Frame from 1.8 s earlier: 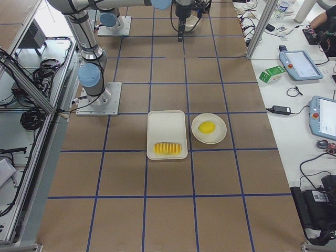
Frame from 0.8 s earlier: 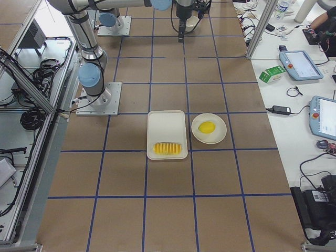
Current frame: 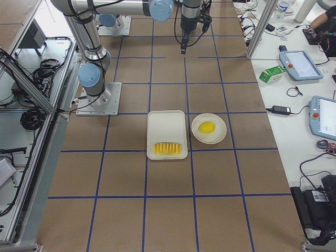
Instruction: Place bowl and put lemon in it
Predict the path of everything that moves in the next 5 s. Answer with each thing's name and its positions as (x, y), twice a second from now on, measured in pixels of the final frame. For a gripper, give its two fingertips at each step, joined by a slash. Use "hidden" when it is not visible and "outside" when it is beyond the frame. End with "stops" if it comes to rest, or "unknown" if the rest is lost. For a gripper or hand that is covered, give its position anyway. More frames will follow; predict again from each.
yellow lemon: (207, 128) (207, 128) (207, 128) (207, 128) (207, 128) (207, 128) (207, 127) (206, 126) (204, 115) (202, 100) (201, 85)
robot's left gripper: outside outside outside outside outside outside outside outside/(191, 5) (193, 10)/(193, 16) (193, 19)/(192, 22) (193, 20)/(193, 20)
robot's right gripper: (187, 43)/(183, 54) (194, 58)/(192, 69) (199, 81)/(200, 94) (204, 102)/(206, 115) (206, 113)/(208, 126) (204, 119)/(206, 132) (204, 121)/(205, 134) (204, 123)/(205, 132) (202, 114)/(203, 123) (199, 96)/(200, 106) (198, 81)/(199, 90)

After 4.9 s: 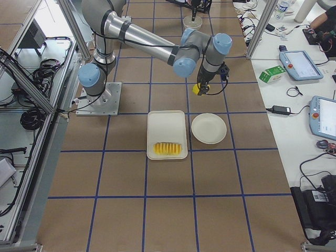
yellow lemon: (201, 89) (200, 78) (199, 67) (198, 58) (196, 52) (195, 46) (193, 42) (191, 44) (190, 45) (191, 44) (188, 50)
white bowl: (193, 24) (192, 31) (191, 39) (189, 47) (188, 51) stops
robot's left gripper: (193, 20)/(193, 20) (194, 23)/(194, 23) (191, 33)/(191, 33) (189, 43)/(189, 43) (187, 45)/(188, 47) (190, 25)/(191, 31) (187, 5)/(186, 12) outside/(184, 6) outside/(184, 5) outside/(184, 4) outside
robot's right gripper: (198, 86)/(199, 95) (197, 73)/(198, 81) (196, 65)/(197, 73) (195, 55)/(195, 62) (196, 49)/(195, 56) (196, 44)/(195, 51) (191, 41)/(190, 48) (188, 44)/(188, 50) (188, 43)/(188, 49) (189, 42)/(188, 48) (190, 39)/(190, 48)

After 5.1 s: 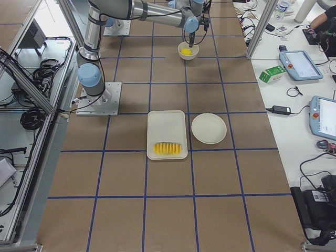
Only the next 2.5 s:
robot's right gripper: (191, 38)/(190, 47) (191, 31)/(191, 41) (186, 29)/(185, 39) (180, 34)/(179, 45) stops

